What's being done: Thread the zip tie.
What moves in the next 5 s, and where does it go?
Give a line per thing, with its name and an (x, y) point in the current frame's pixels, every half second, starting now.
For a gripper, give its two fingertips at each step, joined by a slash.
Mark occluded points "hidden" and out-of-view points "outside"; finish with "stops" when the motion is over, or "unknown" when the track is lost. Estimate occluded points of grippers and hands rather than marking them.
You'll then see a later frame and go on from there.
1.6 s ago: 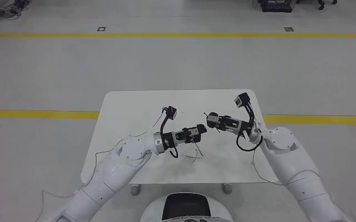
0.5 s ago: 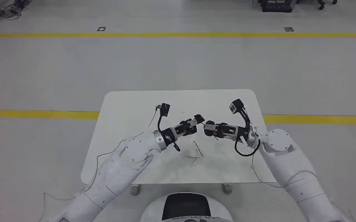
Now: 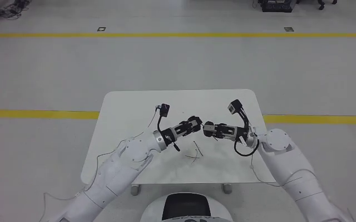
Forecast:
black zip tie: (209, 132) (209, 132) (208, 132) (208, 133) (207, 138) (208, 145) (209, 147) (209, 148) (209, 146) (208, 142) (205, 130)
robot's left gripper: (199, 122)/(200, 120) (199, 123)/(201, 121) (201, 123)/(201, 123) (201, 123)/(201, 123) (202, 128)/(202, 128) (204, 134)/(204, 133) (205, 135)/(205, 135) (205, 135)/(205, 135) (205, 135)/(205, 135) (199, 134)/(200, 123) (195, 129)/(197, 119)
robot's right gripper: (203, 128)/(203, 128) (202, 128)/(202, 128) (202, 128)/(202, 128) (202, 129)/(202, 129) (210, 128)/(208, 134) (211, 135)/(209, 139) (206, 141)/(206, 141) (205, 142)/(205, 142) (205, 143)/(205, 143) (206, 137)/(206, 137) (206, 122)/(206, 122)

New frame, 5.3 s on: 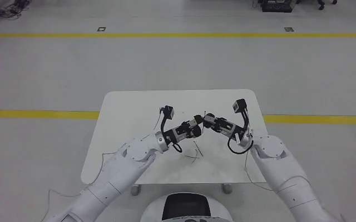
black zip tie: (204, 122) (204, 114) (204, 112) (202, 112) (200, 112) (200, 112) (199, 112) (199, 112) (197, 112) (195, 112) (190, 118)
robot's left gripper: (198, 129)/(201, 118) (194, 121)/(197, 111) (187, 120)/(196, 111) (189, 122)/(196, 111) (194, 118)/(197, 113) (196, 117)/(198, 114) (197, 116)/(198, 115) (197, 116)/(197, 116) (195, 115)/(196, 115) (189, 113)/(190, 113) (188, 120)/(188, 120)
robot's right gripper: (203, 118)/(203, 118) (205, 110)/(205, 110) (205, 108)/(205, 108) (204, 107)/(204, 108) (203, 108)/(203, 108) (202, 108)/(202, 108) (201, 108)/(201, 108) (201, 108)/(201, 108) (201, 107)/(202, 110) (207, 112)/(208, 120) (214, 117)/(211, 126)

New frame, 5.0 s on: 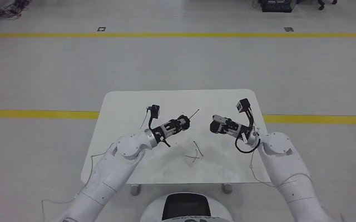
black zip tie: (190, 118) (189, 123) (189, 128) (189, 140) (193, 144) stops
robot's left gripper: (188, 120)/(188, 120) (185, 125)/(185, 124) (186, 131)/(186, 131) (185, 140)/(185, 140) (188, 145)/(188, 145) (188, 145)/(188, 145) (188, 146)/(188, 145) (189, 146)/(189, 146) (188, 146)/(188, 146) (189, 147)/(189, 146) (189, 147)/(190, 143)
robot's right gripper: (214, 117)/(211, 126) (215, 124)/(211, 134) (213, 126)/(210, 137) (211, 129)/(209, 141) (207, 135)/(206, 145) (210, 137)/(206, 146) (206, 140)/(204, 145) (205, 141)/(204, 143) stops

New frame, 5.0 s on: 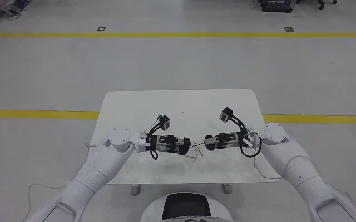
black zip tie: (195, 145) (194, 143) (192, 141) (191, 139) (190, 138) stops
robot's left gripper: (189, 147)/(190, 143) (184, 146)/(187, 132) (185, 146)/(189, 131) (187, 146)/(191, 130) (188, 147)/(191, 131) (188, 147)/(192, 131) (188, 145)/(190, 128) (188, 147)/(191, 130) (190, 145)/(193, 132) (193, 141)/(194, 137) (194, 141)/(195, 137)
robot's right gripper: (204, 143)/(204, 143) (203, 141)/(203, 141) (203, 139)/(203, 139) (201, 137)/(201, 138) (199, 137)/(199, 137) stops

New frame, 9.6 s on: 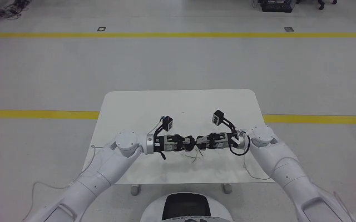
black zip tie: (186, 144) (186, 144) (186, 143) (184, 142) (179, 138) (166, 133) stops
robot's left gripper: (195, 142)/(195, 142) (195, 143)/(195, 142) (195, 143)/(195, 143) (194, 142)/(194, 142) (188, 137)/(188, 137) (174, 133)/(174, 132) stops
robot's right gripper: (196, 143)/(196, 143) (196, 143)/(196, 143) (196, 143)/(196, 143) (206, 132)/(203, 144) (208, 130)/(204, 146) (207, 130)/(204, 146) (198, 139)/(212, 141) (196, 139)/(212, 139) (190, 147)/(209, 134) (192, 152)/(209, 133) (192, 154)/(204, 132)

